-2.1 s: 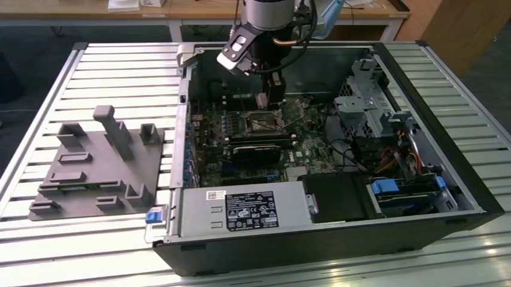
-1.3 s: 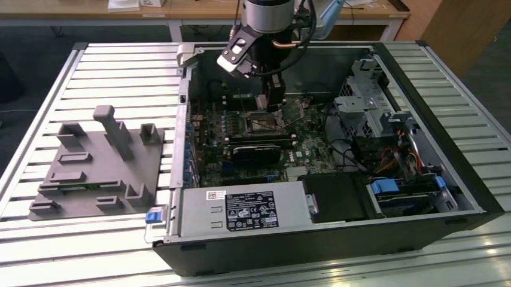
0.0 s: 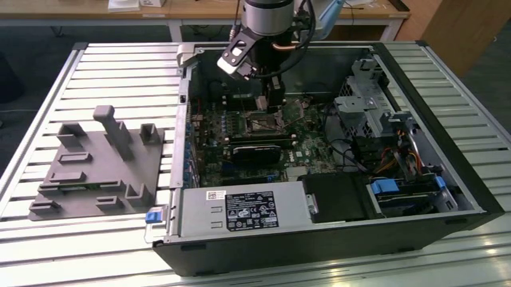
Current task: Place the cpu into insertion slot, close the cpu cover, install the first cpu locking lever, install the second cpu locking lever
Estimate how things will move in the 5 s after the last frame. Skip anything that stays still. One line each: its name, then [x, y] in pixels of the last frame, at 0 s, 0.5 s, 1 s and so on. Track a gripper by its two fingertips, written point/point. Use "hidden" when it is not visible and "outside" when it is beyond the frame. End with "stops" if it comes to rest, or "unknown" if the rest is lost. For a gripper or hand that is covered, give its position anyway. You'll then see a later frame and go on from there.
silver cpu chip: [269, 102] [269, 102] [269, 102] [269, 103] [269, 103] [268, 104] [268, 106] [267, 108] [266, 111] [265, 113] [264, 115]
gripper: [271, 117]/[267, 103] [271, 117]/[267, 103] [271, 118]/[267, 103] [271, 118]/[267, 104] [271, 118]/[267, 104] [270, 118]/[267, 104] [270, 121]/[266, 107] [269, 123]/[265, 109] [268, 125]/[265, 111] [266, 127]/[263, 112] [266, 128]/[263, 114]

